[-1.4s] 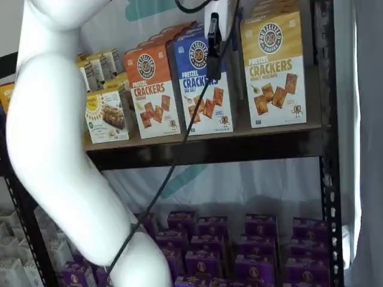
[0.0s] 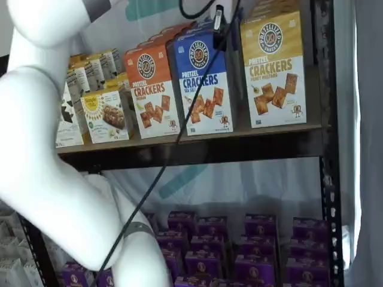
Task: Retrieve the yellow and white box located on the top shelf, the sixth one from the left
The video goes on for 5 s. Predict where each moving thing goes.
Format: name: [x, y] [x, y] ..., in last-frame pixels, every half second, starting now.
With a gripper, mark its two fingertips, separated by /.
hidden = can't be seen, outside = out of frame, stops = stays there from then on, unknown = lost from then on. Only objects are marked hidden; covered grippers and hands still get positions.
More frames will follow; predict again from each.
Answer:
black two-finger gripper: [220, 49]/[222, 47] [233, 41]/[236, 48] [241, 43]/[243, 48] [247, 43]/[248, 46] [251, 42]/[252, 45] [252, 42]/[253, 45] stops

